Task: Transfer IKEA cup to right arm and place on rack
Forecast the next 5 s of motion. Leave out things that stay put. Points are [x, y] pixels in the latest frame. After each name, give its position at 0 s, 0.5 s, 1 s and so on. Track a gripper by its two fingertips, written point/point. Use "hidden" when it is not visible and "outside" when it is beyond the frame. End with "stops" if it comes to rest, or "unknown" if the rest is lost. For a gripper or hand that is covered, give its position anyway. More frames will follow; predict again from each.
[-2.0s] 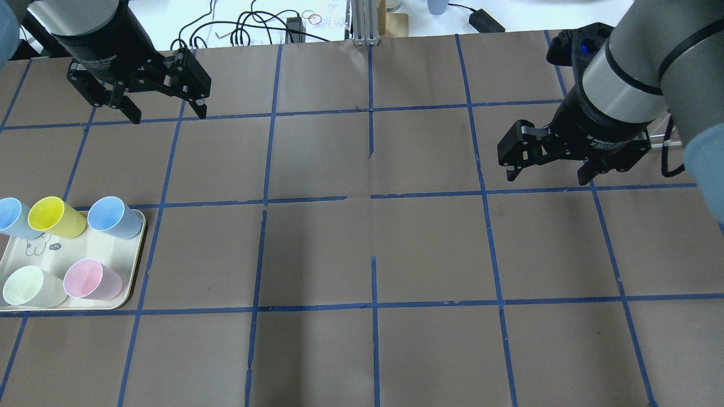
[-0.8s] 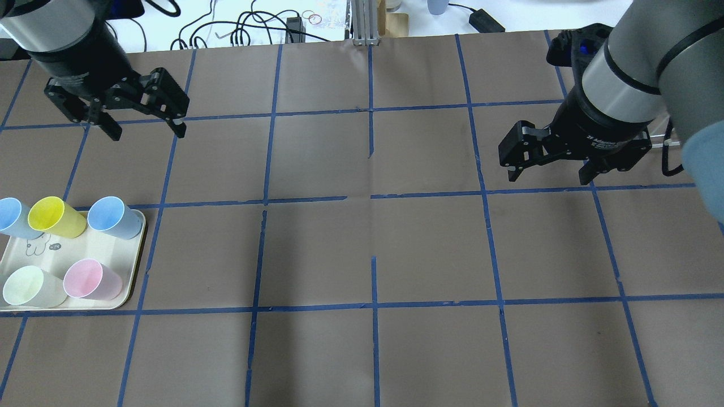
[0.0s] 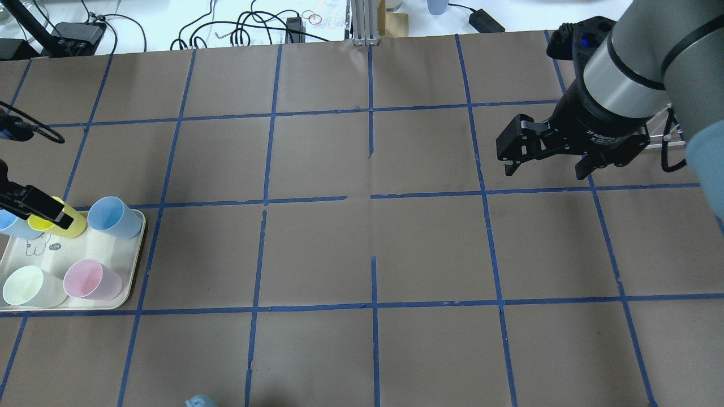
pink plastic cup: [93, 280] [93, 280] [93, 280] [93, 280] [93, 280] [93, 273] [94, 258] [95, 243] [135, 213] [235, 170] [305, 136]
robot's left gripper: [29, 223]/[65, 232] [45, 246]/[78, 259] [56, 254]/[87, 266] [59, 256]/[89, 268] [65, 264]/[83, 271] [74, 270]/[77, 272] [73, 272]/[74, 272] [59, 257]/[60, 257] [113, 210]/[114, 210] [226, 169]/[226, 169] [292, 134]/[293, 134]
robot's right gripper: [505, 168]/[569, 173] [450, 152]/[506, 167] [409, 120]/[454, 151] [413, 94]/[441, 137] [405, 77]/[421, 128] [404, 66]/[408, 124] [402, 68]/[404, 125] [402, 50]/[398, 112] [399, 53]/[394, 116] [396, 54]/[392, 117] [402, 51]/[396, 114]

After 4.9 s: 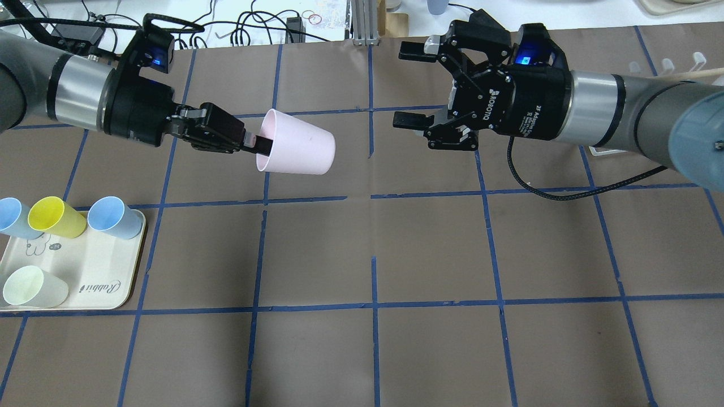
pink plastic cup: [295, 144] [357, 99] [371, 106] [376, 110] [377, 111] [378, 113] [377, 112] [378, 108] [399, 101] [454, 102] [526, 118]
robot's left gripper: [286, 139]/[286, 139] [334, 112]/[334, 111] [348, 122]/[348, 122] [351, 124]/[351, 123] [352, 122]/[352, 122] [352, 122]/[352, 122] [352, 123]/[352, 122] [352, 126]/[353, 120] [338, 134]/[343, 106] [304, 157]/[315, 125] [256, 166]/[286, 145]
robot's right gripper: [400, 52]/[395, 115] [412, 49]/[404, 114] [412, 53]/[404, 121] [408, 61]/[401, 132] [403, 69]/[396, 138] [397, 83]/[392, 143] [395, 90]/[392, 143] [395, 79]/[393, 134] [408, 73]/[406, 128] [469, 68]/[465, 121] [537, 93]/[550, 127]

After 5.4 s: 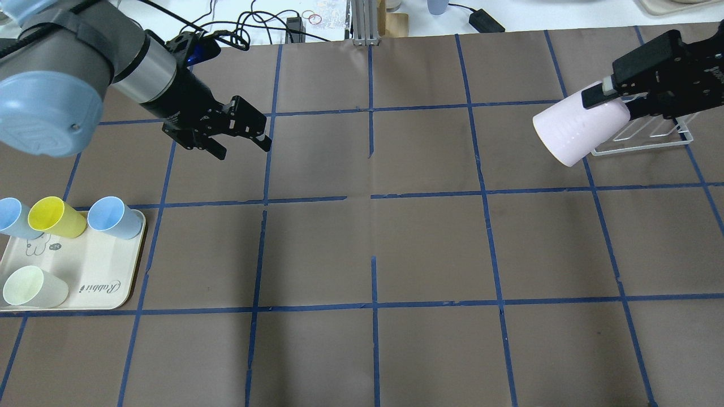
pink plastic cup: [580, 124] [618, 118] [655, 111] [677, 106] [681, 104] [684, 102] [674, 105] [664, 109] [655, 117] [648, 122] [645, 124]
robot's left gripper: [227, 154]/[268, 146] [208, 126]/[263, 136] [191, 141]/[247, 149] [176, 136]/[233, 145] [166, 130]/[225, 135] [156, 142]/[215, 141] stops
robot's right gripper: [581, 100]/[607, 116] [635, 97]/[670, 97] [665, 90]/[704, 85] [683, 88]/[721, 83] [687, 87]/[723, 82] [681, 86]/[717, 82] [672, 87]/[707, 84] [663, 92]/[697, 90] [655, 100]/[687, 98] [647, 106]/[678, 105] [644, 109]/[675, 108]

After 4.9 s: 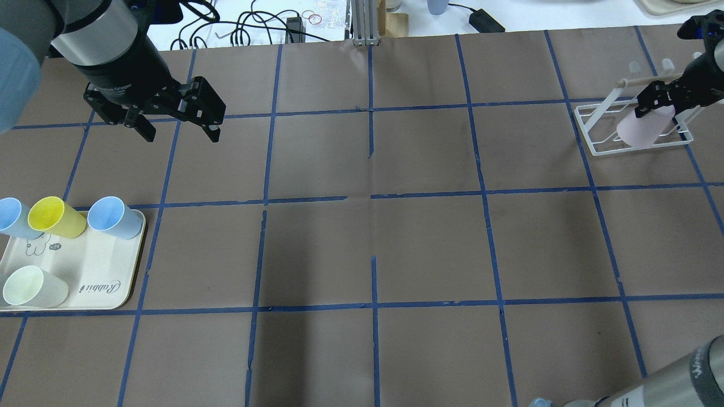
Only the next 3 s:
robot's right gripper: [644, 109]/[675, 107] [642, 107]/[681, 106] [651, 97]/[698, 97] [666, 98]/[721, 102] [625, 106]/[691, 110] [553, 133]/[620, 126] [510, 159]/[573, 158]

